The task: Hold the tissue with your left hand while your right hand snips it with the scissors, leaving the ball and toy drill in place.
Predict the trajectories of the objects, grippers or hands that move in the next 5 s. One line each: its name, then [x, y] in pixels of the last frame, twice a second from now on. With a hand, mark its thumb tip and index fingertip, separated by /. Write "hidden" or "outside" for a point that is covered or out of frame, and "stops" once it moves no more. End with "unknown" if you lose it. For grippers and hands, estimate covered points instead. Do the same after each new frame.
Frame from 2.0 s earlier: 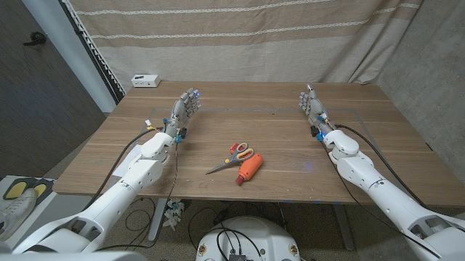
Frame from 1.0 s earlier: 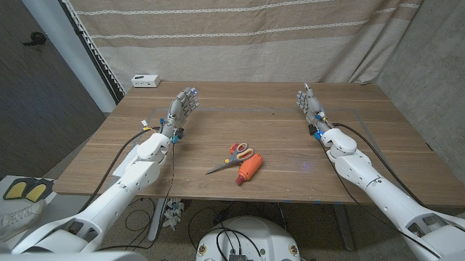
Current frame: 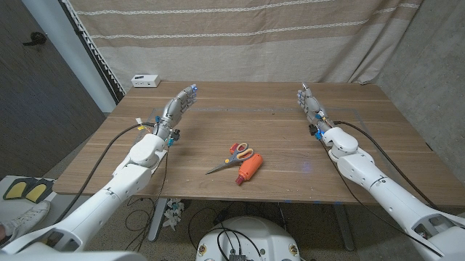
left robot hand: [193, 87]/[195, 86] [198, 90]/[199, 88] [203, 94]/[202, 89] [206, 100]/[206, 94] [209, 104]/[208, 96] [211, 109]/[209, 101] [213, 114]/[211, 106] [215, 117]/[212, 109] [217, 121]/[212, 111] [219, 124]/[213, 112] [221, 127]/[214, 113]

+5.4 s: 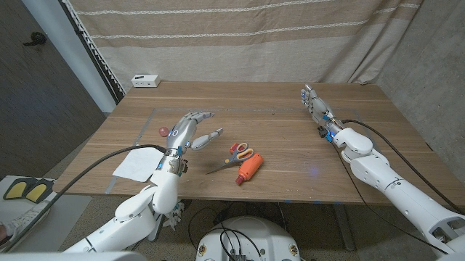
left robot hand: [222, 130]/[214, 114] [225, 132]/[216, 116] [227, 134]/[217, 118] [228, 136]/[219, 121] [228, 138]/[221, 123] [229, 141]/[223, 126] [229, 146]/[224, 131] [229, 150]/[223, 135] [231, 154]/[222, 138] [232, 156]/[222, 140] [233, 159]/[223, 143]

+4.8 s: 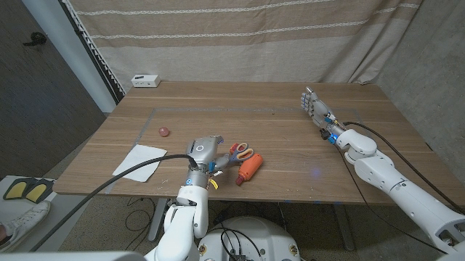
left robot hand: [233, 158]/[222, 141] [233, 160]/[223, 145] [232, 162]/[223, 146] [230, 164]/[222, 149] [230, 167]/[224, 154] [230, 168]/[224, 154] [230, 169]/[224, 155] [230, 169]/[225, 156] [229, 168]/[224, 157] stops

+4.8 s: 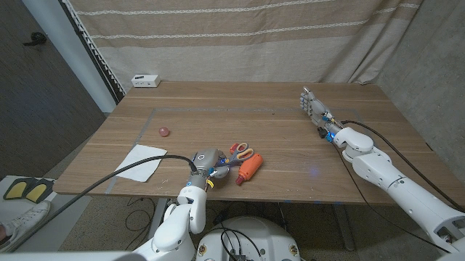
grey and orange scissors: [234, 157] [234, 157] [234, 157] [232, 156] [231, 153] [229, 150] [226, 145] [222, 140] [219, 135] [218, 133] [217, 131]
left robot hand: [228, 166]/[224, 160] [227, 166]/[223, 160] [227, 165]/[223, 159] [227, 163]/[223, 159] [226, 162]/[223, 158] [225, 159]/[222, 155] [222, 155]/[219, 152] [220, 150]/[216, 148] [217, 148]/[213, 145] [217, 146]/[213, 142] [217, 144]/[213, 140]

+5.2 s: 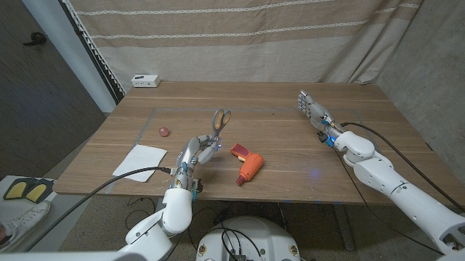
grey and orange scissors: [217, 130] [220, 127] [222, 125] [223, 122] [225, 119] [226, 116] [226, 115] [228, 115] [229, 116] [232, 115] [237, 113]
left robot hand: [217, 143]/[213, 139] [219, 140]/[215, 136] [221, 137]/[216, 133] [221, 133]/[217, 129] [223, 130]/[218, 126] [223, 127]/[219, 123] [223, 125]/[219, 120] [223, 124]/[220, 119] [224, 124]/[221, 117] [225, 122]/[223, 115] [230, 118]/[228, 112]
right robot hand: [302, 91]/[299, 96] [300, 91]/[298, 96] [299, 92]/[297, 96] [297, 91]/[295, 95] [299, 92]/[296, 94] [299, 92]/[296, 94] [299, 92]/[295, 94] [298, 93]/[293, 95] [298, 94]/[291, 96] [297, 95]/[289, 98] [296, 96]/[288, 99]

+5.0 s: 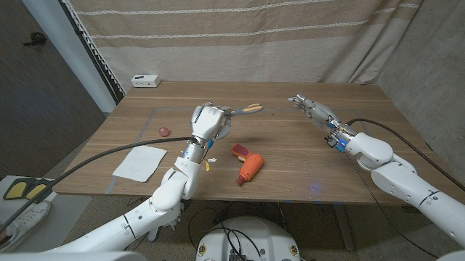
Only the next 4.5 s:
grey and orange scissors: [237, 113] [241, 115] [243, 115] [242, 116] [243, 117] [243, 118] stops
left robot hand: [230, 118]/[228, 112] [232, 118]/[233, 113] [234, 119]/[235, 113] [234, 119]/[236, 113] [235, 120]/[237, 114] [235, 120]/[237, 115] stops
right robot hand: [296, 96]/[288, 99] [294, 98]/[287, 100] [292, 99]/[285, 102] [289, 101]/[283, 103] [287, 103]/[283, 104] [283, 107]/[280, 106] [279, 111]/[276, 109] [276, 114]/[273, 113] stops

